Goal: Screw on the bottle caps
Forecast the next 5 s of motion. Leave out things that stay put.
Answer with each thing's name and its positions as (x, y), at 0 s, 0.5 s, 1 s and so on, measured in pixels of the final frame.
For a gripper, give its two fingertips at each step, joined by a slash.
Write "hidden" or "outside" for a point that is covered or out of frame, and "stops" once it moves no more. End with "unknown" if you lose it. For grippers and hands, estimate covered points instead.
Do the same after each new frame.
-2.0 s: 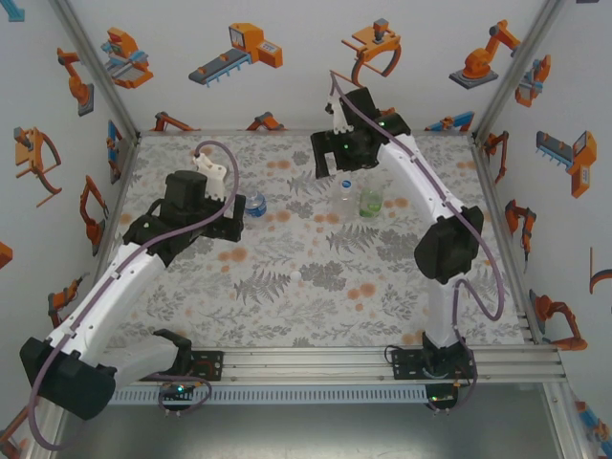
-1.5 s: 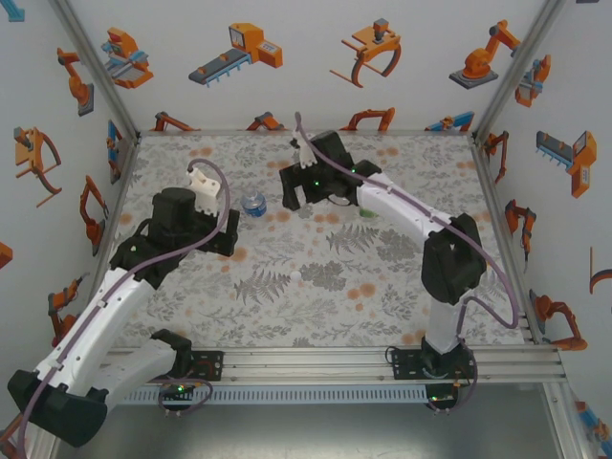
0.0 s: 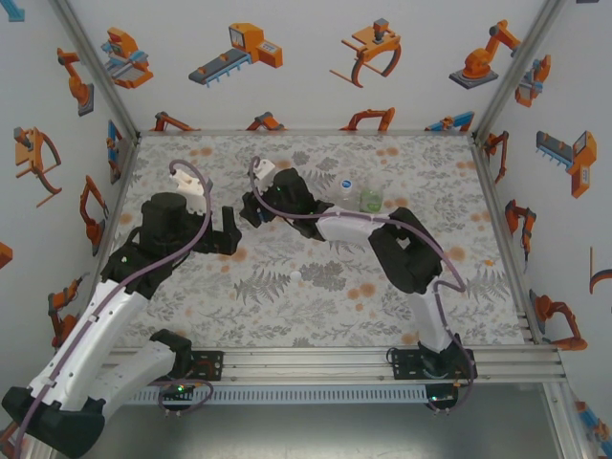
clear bottle with blue label: (255, 207) (283, 204) (306, 210) (315, 221) (314, 225) (314, 223) (316, 223) (317, 222) (317, 220) (274, 203) (247, 196)
robot's left gripper: (203, 211)/(238, 216) (232, 200)/(259, 212) (276, 203)/(289, 233) (308, 215)/(312, 248) (321, 218)/(320, 247) (324, 221)/(322, 244) (325, 220)/(323, 244) (326, 219)/(324, 244) (321, 218)/(320, 240) (272, 198)/(280, 217) (244, 196)/(257, 210)
robot's right gripper: (239, 200)/(252, 188) (261, 188)/(275, 173) (294, 202)/(307, 183) (301, 219)/(309, 198) (303, 218)/(310, 197) (304, 213)/(312, 193) (307, 213)/(316, 192) (308, 212)/(317, 191) (310, 209)/(322, 185) (310, 203)/(324, 190) (300, 234)/(316, 232)

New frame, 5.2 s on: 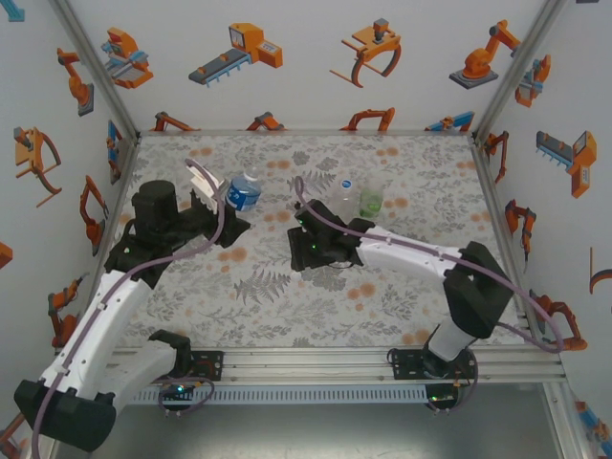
white and blue bottle cap: (295, 276) (295, 276) (311, 280) (326, 283) (336, 285) stops
robot's right gripper: (292, 250)/(308, 247) (284, 262)/(299, 259) (289, 263)/(299, 260) (328, 268)/(339, 267) (326, 269)/(341, 268) (325, 264)/(339, 264) (325, 267)/(339, 266) (325, 269)/(339, 268) (327, 269)/(341, 268) (329, 267)/(344, 266) (331, 272)/(346, 270)

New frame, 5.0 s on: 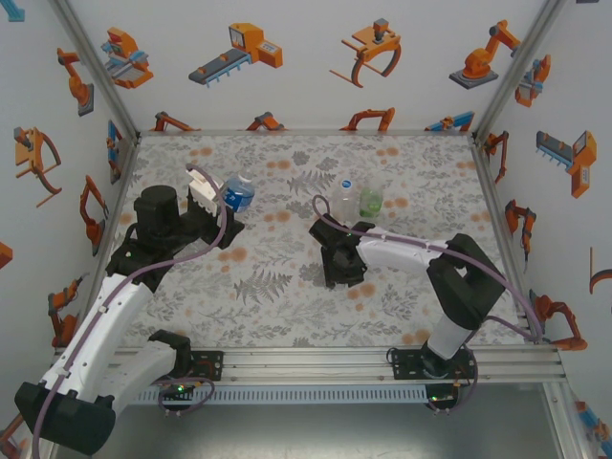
white and blue bottle cap: (340, 285) (340, 285) (340, 284) (339, 284) (339, 284) (337, 285) (336, 285) hidden hidden (331, 292) (328, 292)
robot's right gripper: (331, 272)/(346, 270) (332, 270)/(346, 269) (330, 267)/(343, 266) (330, 268)/(343, 267) (329, 268)/(342, 267) (328, 269)/(340, 269) (324, 269)/(331, 269) (318, 274)/(325, 276) (336, 272)/(350, 273) (325, 274)/(339, 272) (321, 273)/(335, 271)

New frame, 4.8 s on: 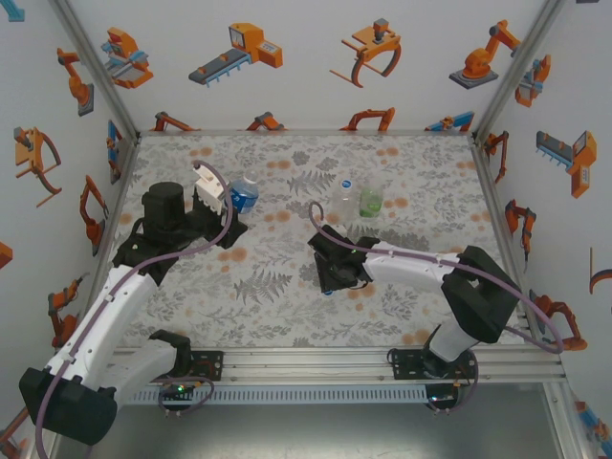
clear bottle with blue label: (241, 197) (241, 197) (241, 197) (247, 202) (269, 227) (276, 241) (279, 252) (282, 260) (282, 262) (282, 267) (280, 268)
white and blue bottle cap: (328, 292) (328, 292) (328, 292) hidden hidden hidden hidden (306, 255) (305, 255) (302, 262) (301, 265)
robot's left gripper: (231, 200)/(247, 212) (231, 200)/(247, 212) (231, 200)/(247, 212) (237, 203)/(252, 215) (267, 225)/(275, 242) (277, 242)/(279, 264) (279, 251)/(280, 273) (280, 252)/(280, 274) (281, 254)/(281, 277) (280, 260)/(280, 282) (280, 263)/(279, 285)
robot's right gripper: (322, 274)/(335, 272) (319, 272)/(332, 270) (320, 276)/(330, 274) (320, 270)/(331, 269) (325, 224)/(335, 222) (308, 228)/(312, 218) (302, 246)/(305, 234) (299, 250)/(301, 238) (297, 254)/(299, 240) (293, 264)/(293, 250) (291, 268)/(291, 254)

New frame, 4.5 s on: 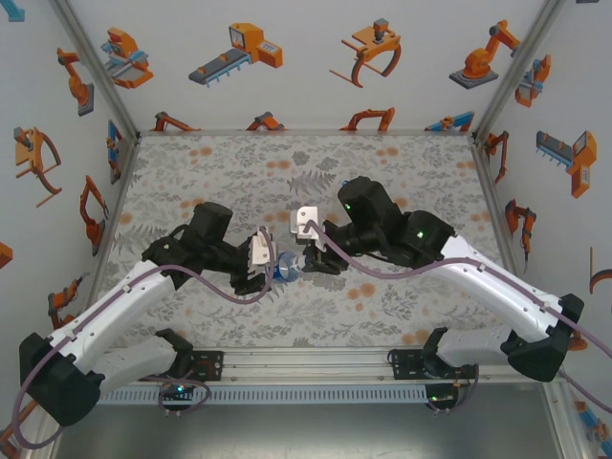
clear bottle with blue label: (282, 267) (280, 268) (278, 269) (276, 263) (274, 247) (262, 227) (255, 216) stops
white and blue bottle cap: (302, 262) (301, 265) (300, 267) (299, 269) hidden (330, 303) (328, 302) (326, 301) hidden hidden hidden
robot's left gripper: (280, 260)/(280, 282) (280, 263)/(279, 285) (277, 265)/(277, 286) (277, 260)/(277, 282) (277, 250)/(279, 270) (256, 218)/(266, 236) (249, 213)/(261, 229) stops
robot's right gripper: (293, 264)/(293, 250) (291, 268)/(291, 254) (294, 260)/(300, 250) (296, 243)/(304, 243) (305, 245)/(314, 246) (318, 274)/(328, 274) (317, 293)/(327, 290) (309, 287)/(327, 281) (310, 284)/(324, 280) stops

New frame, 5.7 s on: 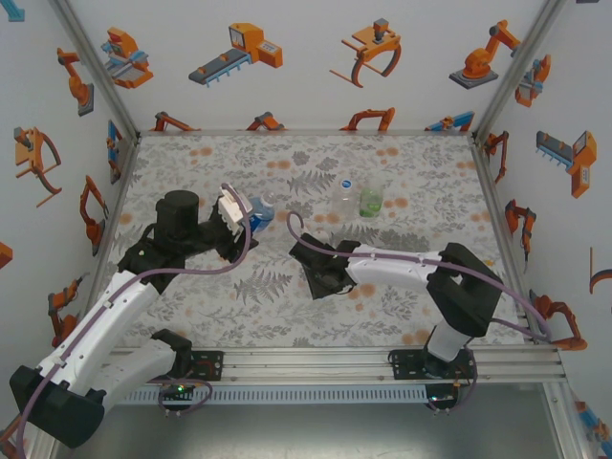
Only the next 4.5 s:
clear bottle with blue label: (256, 215) (272, 242) (273, 248) (274, 254) (275, 260) (275, 263) (276, 266) (276, 268) (267, 267) (265, 265)
white and blue bottle cap: hidden hidden hidden hidden (298, 251) hidden hidden hidden (283, 263) (284, 257)
robot's left gripper: (251, 214)/(263, 231) (270, 237)/(275, 257) (274, 247)/(277, 269) (275, 251)/(276, 273) (275, 252)/(277, 274) (276, 256)/(277, 278) (277, 262)/(277, 282) (276, 265)/(276, 285) (270, 263)/(271, 283) (264, 259)/(267, 279)
robot's right gripper: (311, 280)/(321, 278) (311, 231)/(321, 226) (299, 236)/(304, 226) (290, 243)/(292, 231) (289, 249)/(291, 236) (289, 256)/(289, 243) (290, 269)/(286, 255) (290, 275)/(285, 262) (281, 254)/(287, 244) (291, 238)/(298, 242)

